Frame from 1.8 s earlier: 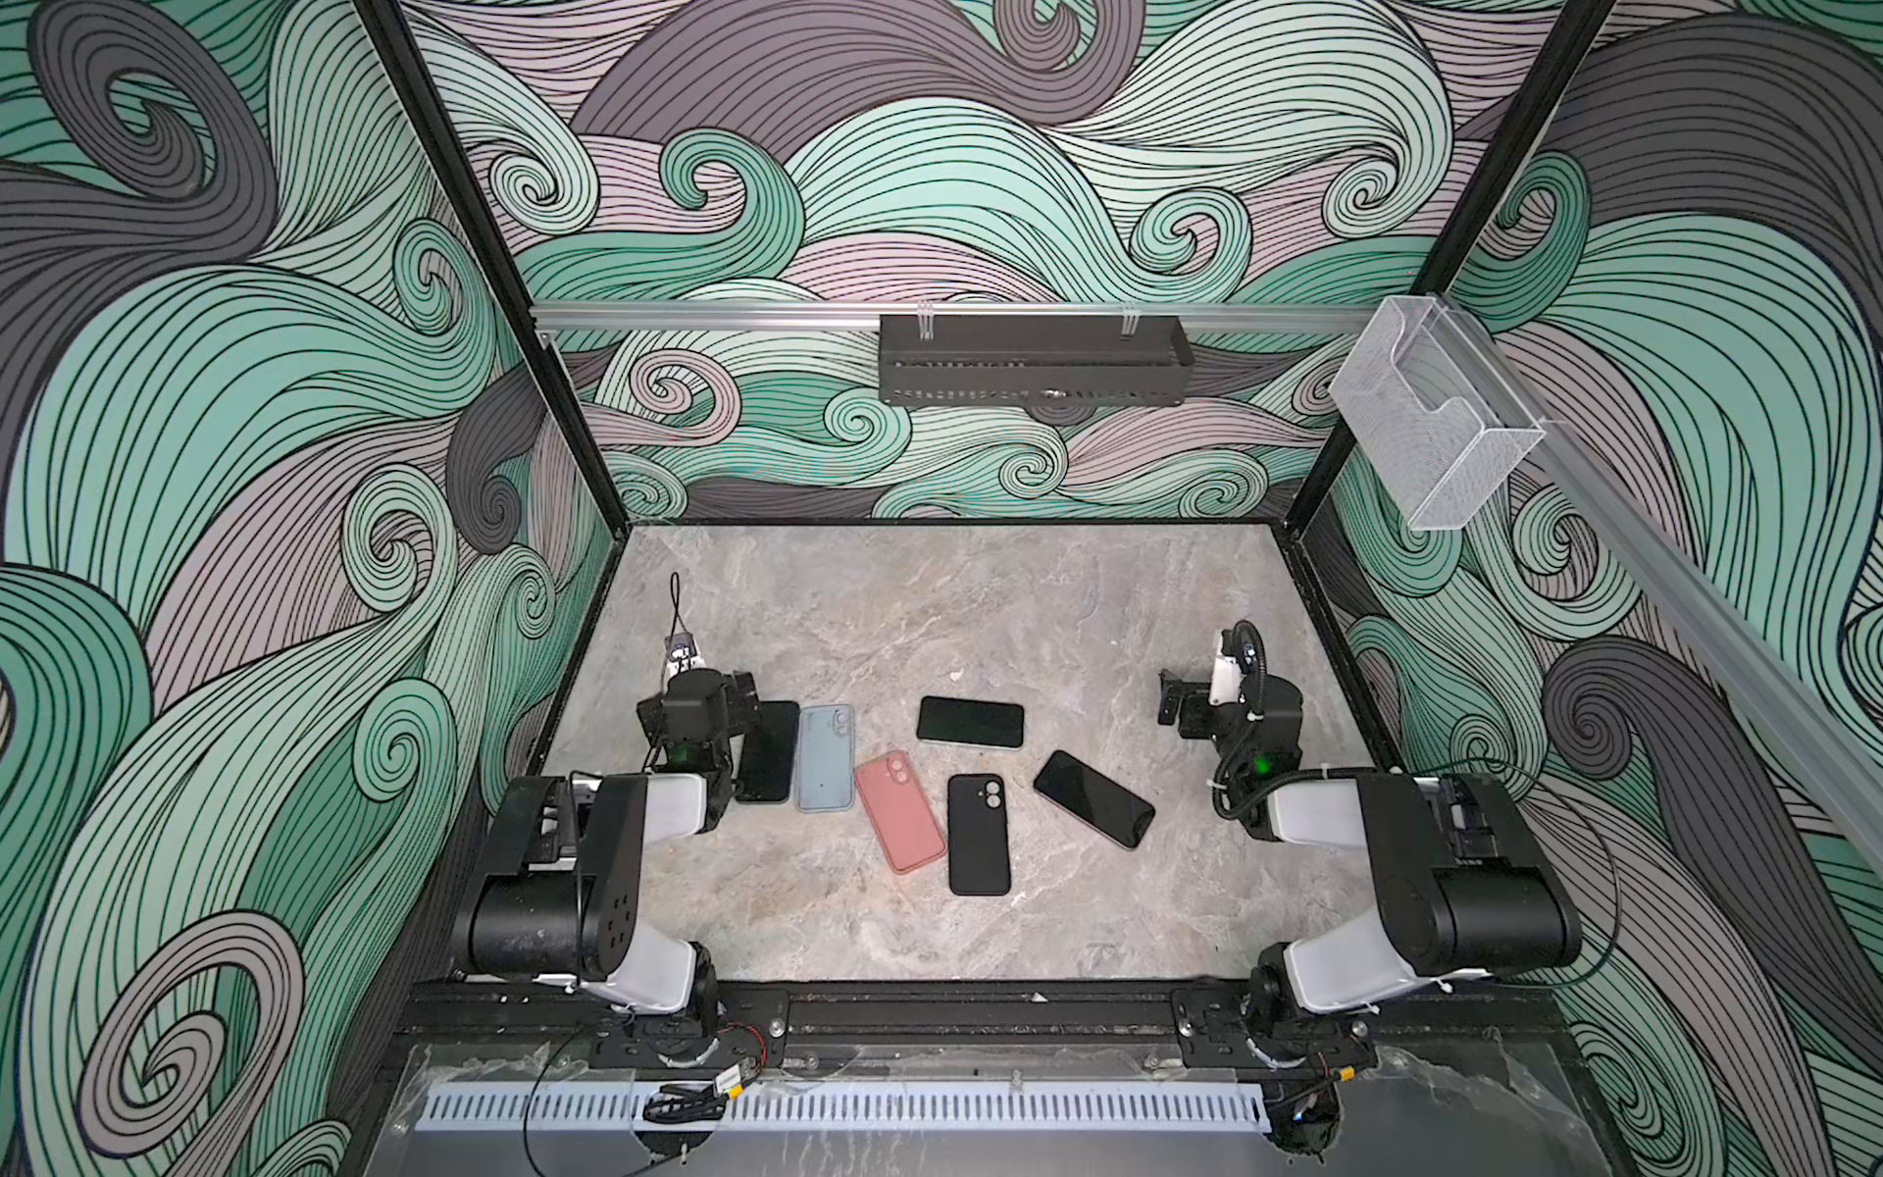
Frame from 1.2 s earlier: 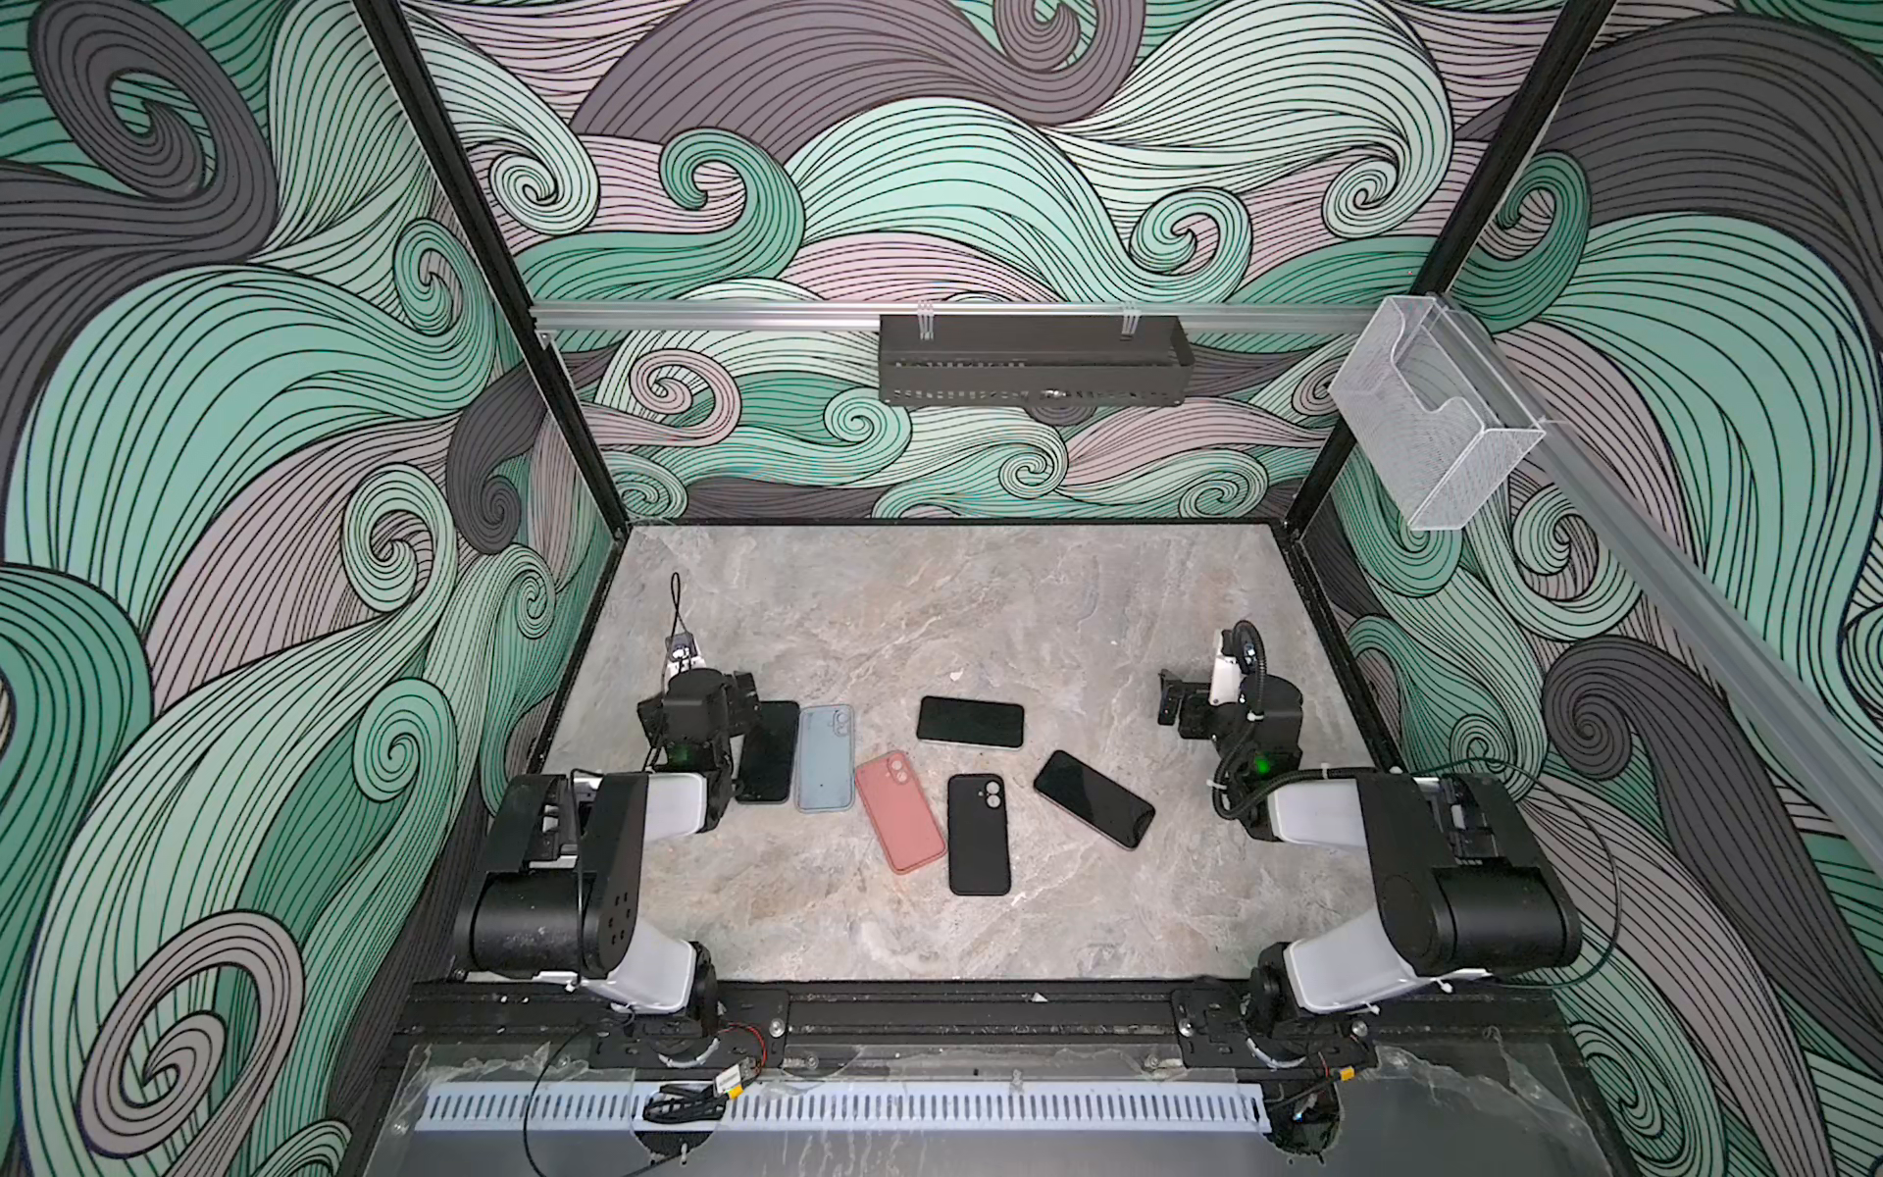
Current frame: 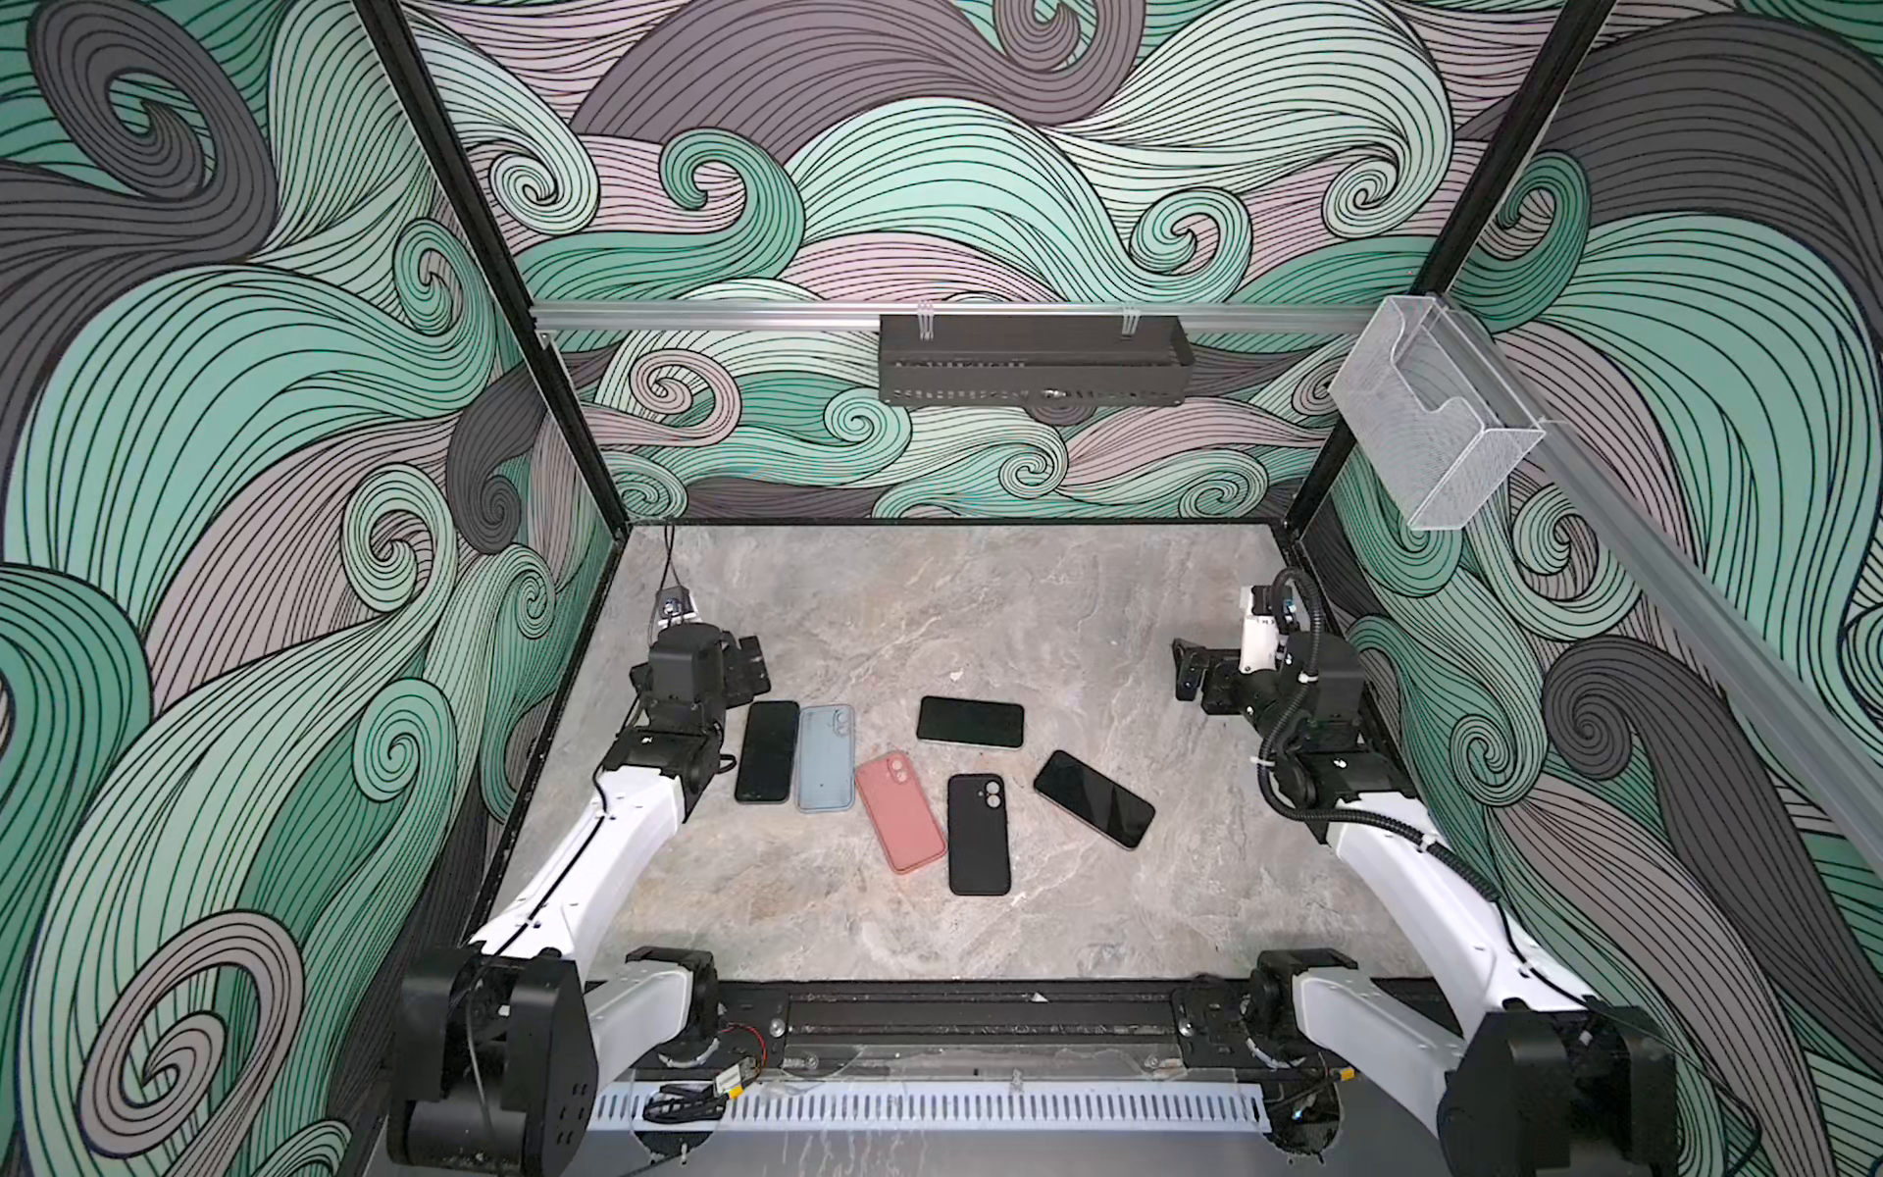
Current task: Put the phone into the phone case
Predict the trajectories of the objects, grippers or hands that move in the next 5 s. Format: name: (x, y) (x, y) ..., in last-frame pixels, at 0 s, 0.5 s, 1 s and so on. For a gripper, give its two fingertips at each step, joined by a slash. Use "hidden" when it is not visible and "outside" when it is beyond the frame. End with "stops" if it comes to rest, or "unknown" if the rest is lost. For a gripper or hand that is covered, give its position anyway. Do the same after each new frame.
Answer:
robot's left gripper: (670, 663)/(744, 643) (686, 684)/(765, 667) (678, 698)/(758, 678) (677, 710)/(757, 690) (670, 706)/(753, 687) stops
robot's right gripper: (1175, 644)/(1247, 643) (1103, 669)/(1168, 647) (1016, 722)/(1060, 674) (964, 734)/(995, 680) (955, 741)/(980, 687) (952, 757)/(974, 703) (958, 752)/(980, 698) (962, 751)/(980, 700) (962, 742)/(976, 702) (984, 742)/(1005, 699) (990, 740)/(1008, 702)

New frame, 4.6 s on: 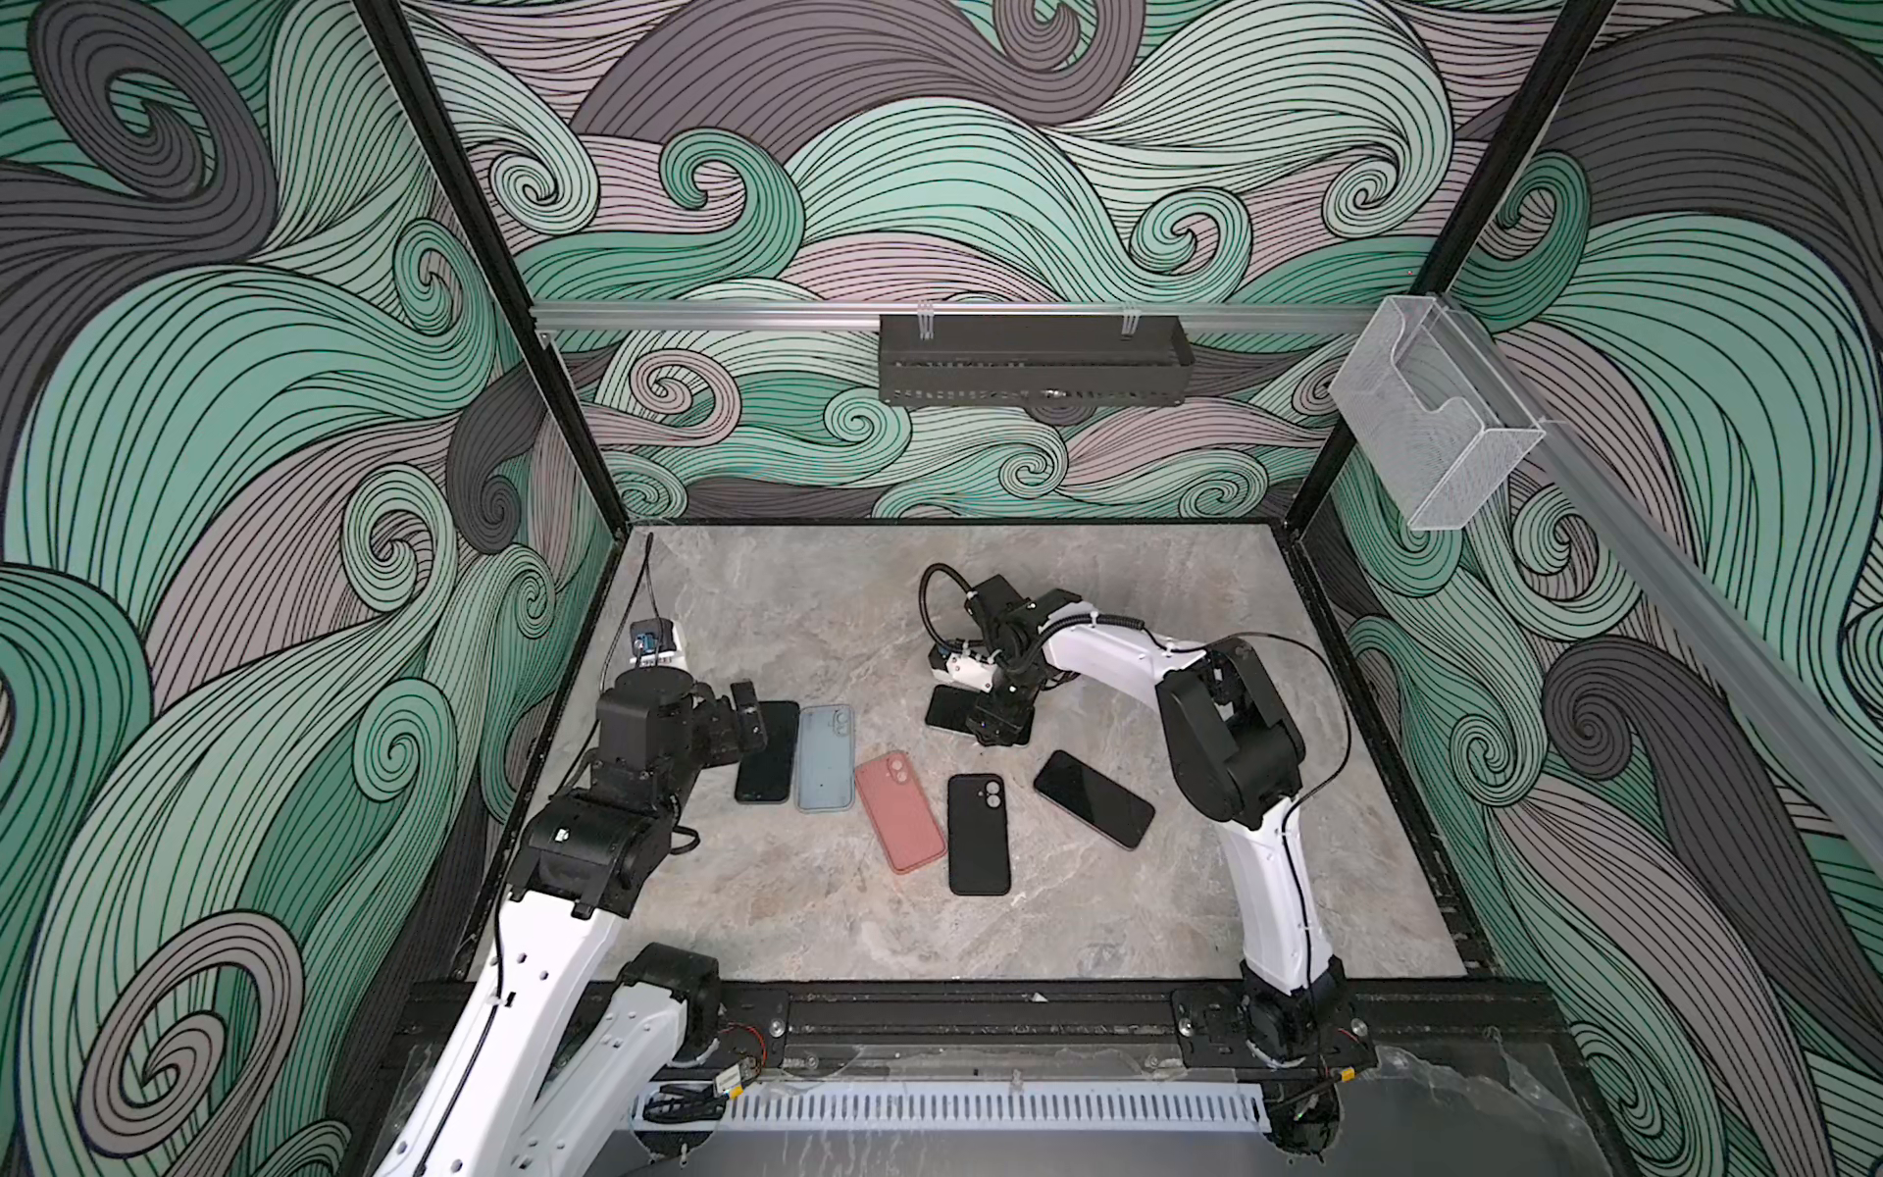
black smartphone: (980, 715) (994, 713) (1056, 710) (1088, 709) stops
black phone case: (977, 833) (977, 833) (977, 833) (977, 833) (977, 833) (977, 833) (977, 833) (1009, 818) (986, 792) (972, 761) (958, 731)
robot's left gripper: (662, 701)/(748, 685) (661, 697)/(748, 681) (704, 699)/(784, 693) (795, 710)/(860, 725) (902, 728)/(945, 757) (972, 759)/(995, 786) (966, 766)/(983, 787) (967, 769)/(968, 770) (941, 751)/(941, 752) (912, 709)/(912, 709) (903, 716)/(904, 716)
robot's right gripper: (984, 742)/(1005, 700) (993, 738)/(1012, 701) (1054, 731)/(1083, 702) (1075, 726)/(1122, 697) (1096, 688)/(1157, 668) (1115, 712)/(1179, 704) (1122, 713)/(1186, 705) (1125, 715)/(1191, 707) (1124, 721)/(1190, 713) (1114, 732)/(1178, 720) (1106, 731)/(1169, 715)

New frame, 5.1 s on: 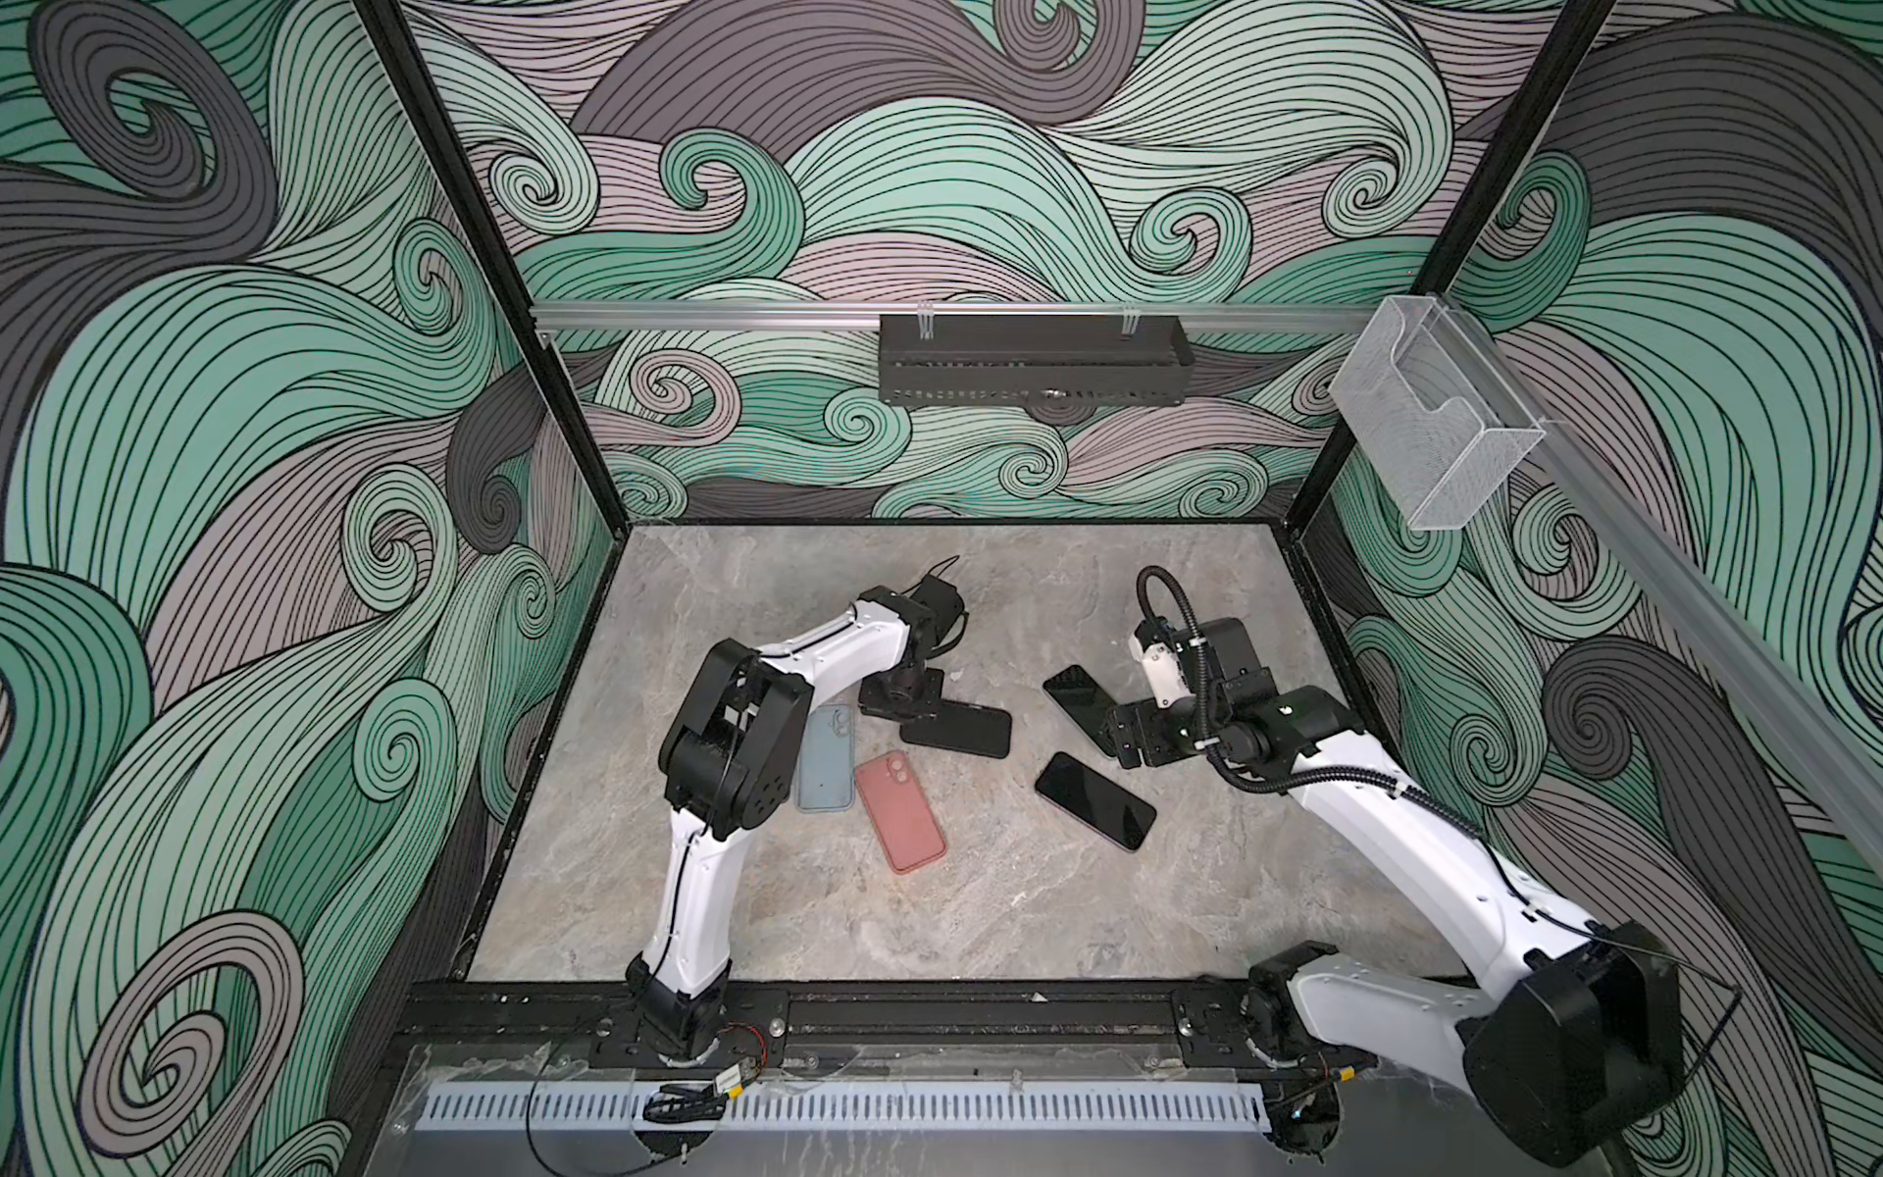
black smartphone: (1092, 709) (1092, 709) (1092, 709) (1092, 709) (1095, 709) (1097, 709) (1092, 707) (1087, 705) (1079, 703) (1052, 697) (1034, 698)
robot's left gripper: (902, 719)/(903, 719) (903, 723)/(908, 723) (871, 698)/(916, 699) (839, 696)/(889, 697) (830, 698)/(880, 700) (841, 697)/(890, 698) (858, 702)/(906, 703) (871, 700)/(917, 700) (897, 696)/(942, 692) (953, 683)/(990, 674) (978, 675)/(1008, 664)
robot's right gripper: (1106, 732)/(1169, 716) (1103, 733)/(1165, 713) (1099, 715)/(1160, 693) (1082, 716)/(1137, 694) (1079, 732)/(1128, 710) (1082, 729)/(1123, 713) (1081, 732)/(1122, 719) (1075, 711)/(1115, 699) (1063, 717)/(1101, 703) (1041, 717)/(1077, 693) (1028, 726)/(1062, 695)

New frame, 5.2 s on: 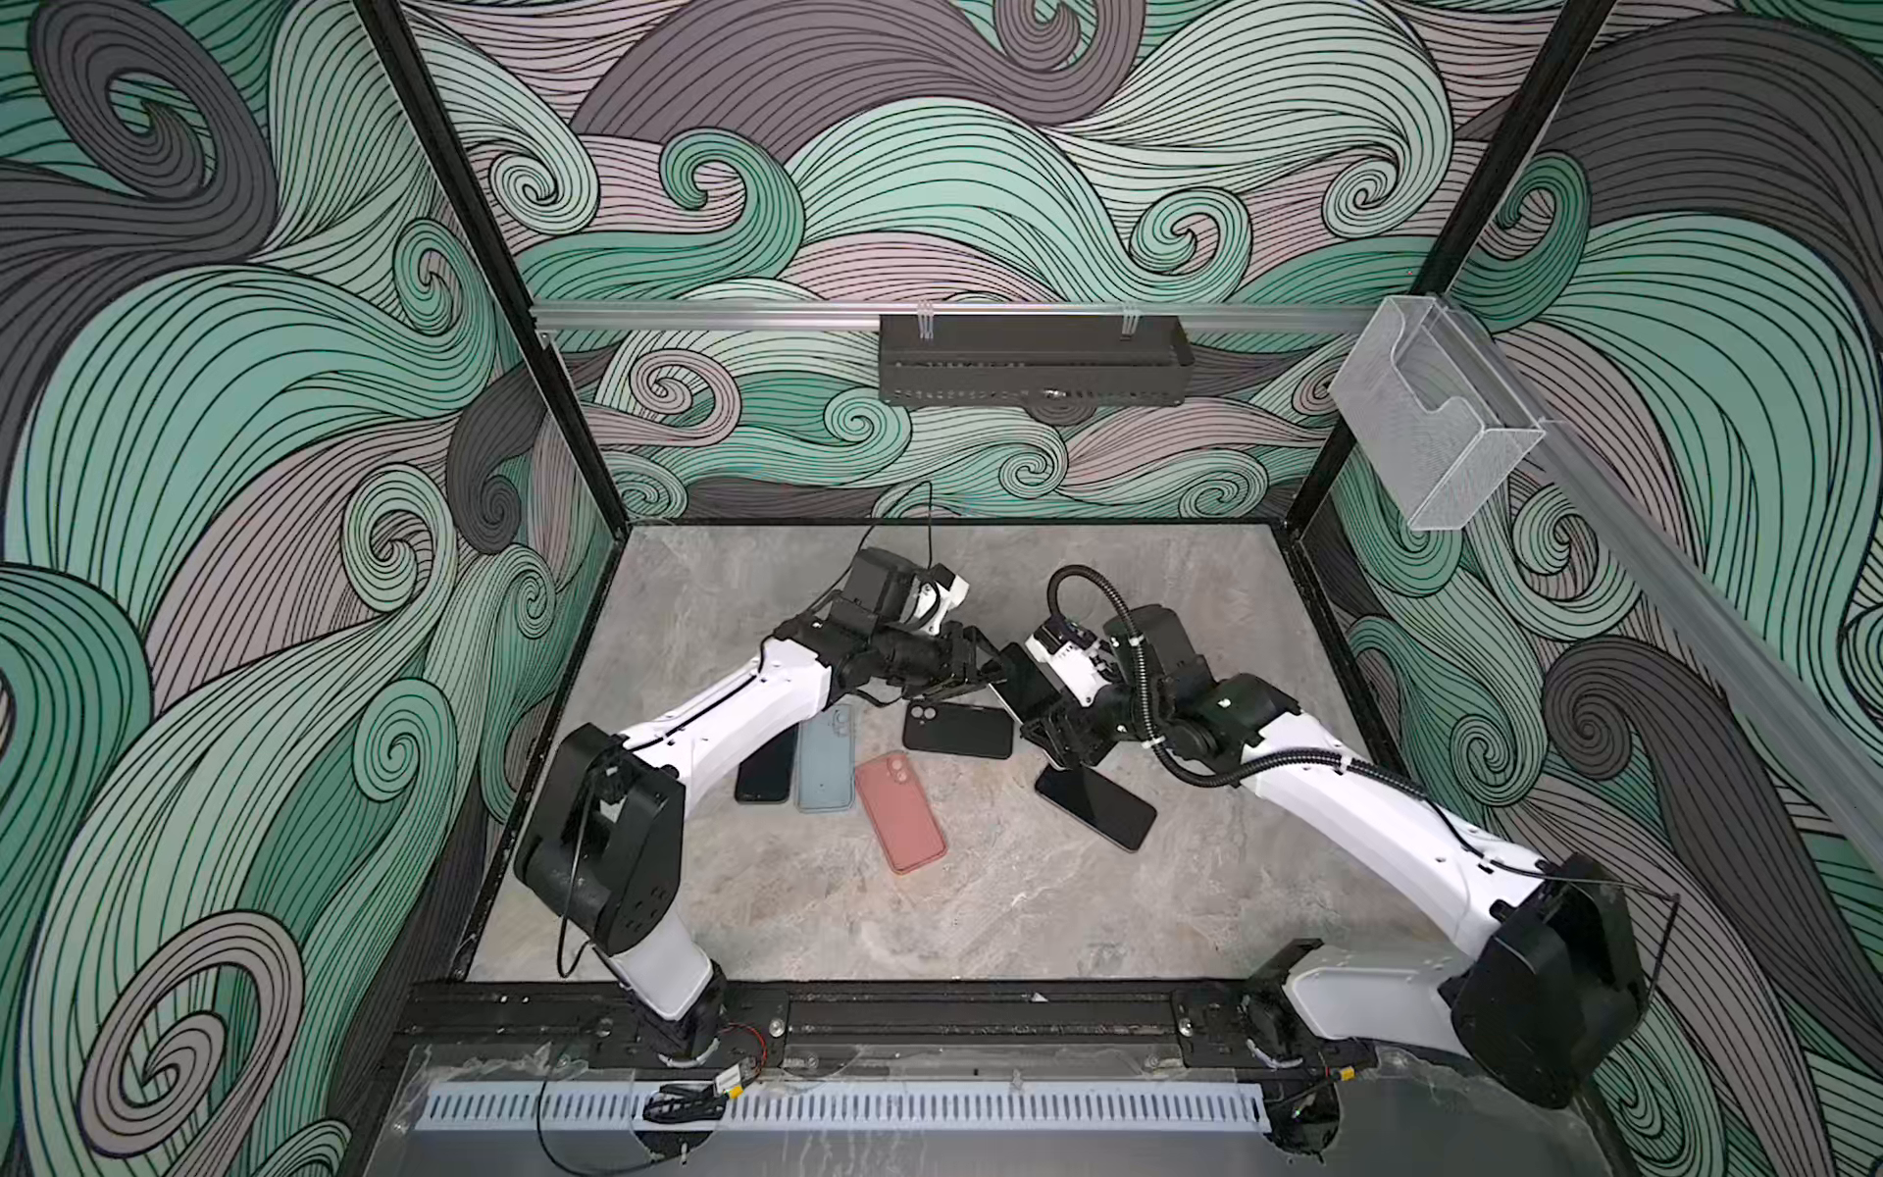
black smartphone: (1030, 700) (1033, 703) (1036, 715) (1029, 741) (1022, 761) (1015, 774) (1011, 782) (1006, 773) (999, 706) (993, 603) (987, 563)
robot's left gripper: (987, 682)/(1014, 671) (1010, 672)/(1012, 672) (1012, 679)/(1014, 678) (1008, 700)/(1010, 700) (996, 723)/(997, 724) (992, 727)/(993, 729) (989, 736)/(990, 738) (987, 725)/(990, 731) (928, 672)/(957, 684) (933, 651)/(958, 652) (959, 624)/(973, 627)
robot's right gripper: (1025, 731)/(1059, 698) (1024, 734)/(1057, 700) (1031, 725)/(1067, 689) (1042, 724)/(1067, 696) (1036, 737)/(1049, 712) (1025, 745)/(1030, 731) (1011, 753)/(1013, 746) (1004, 750)/(1004, 747) (1009, 677)/(1011, 676) (1019, 572)/(1021, 572) (1014, 540)/(1016, 539)

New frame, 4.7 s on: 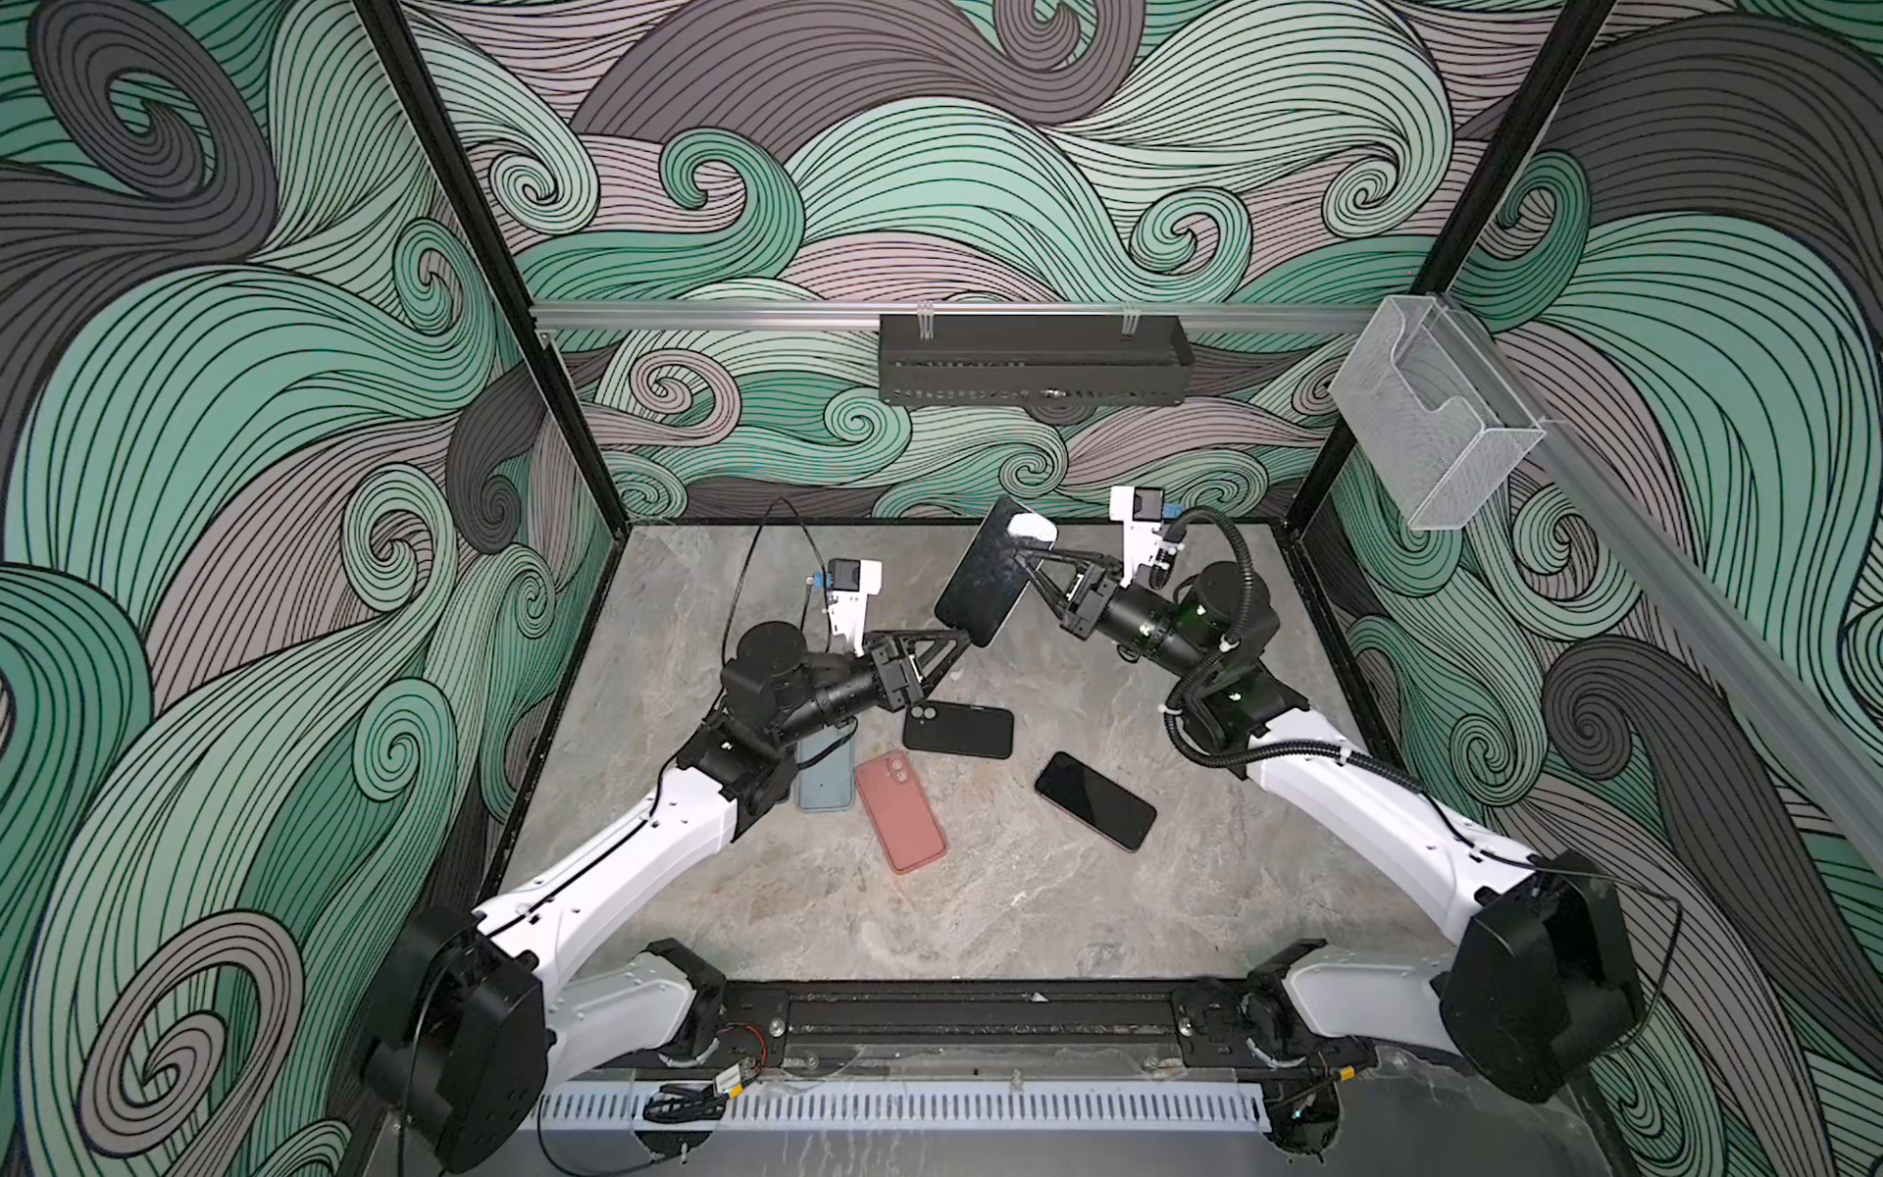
black smartphone: (989, 571) (986, 558) (986, 556) (986, 567) (994, 606) (1018, 694) (1026, 710) (1027, 712) (1026, 703) (1014, 705) (1004, 711)
robot's left gripper: (948, 637)/(968, 638) (959, 616)/(972, 619) (962, 602)/(968, 605) (961, 610)/(963, 611) (962, 644)/(964, 645) (973, 715)/(974, 716) (975, 728)/(976, 729) (973, 723)/(974, 724) (925, 683)/(940, 686) (875, 723)/(891, 721) (889, 725)/(903, 722)
robot's right gripper: (1017, 552)/(1019, 551) (1011, 540)/(1012, 539) (1013, 542)/(1014, 541) (1009, 568)/(1015, 562) (1060, 637)/(1076, 616) (1067, 694)/(1068, 676) (1067, 703)/(1065, 697) (1065, 706)/(1065, 705) (1061, 695)/(1061, 694) (1044, 699)/(1046, 700) (1019, 706)/(1022, 707)

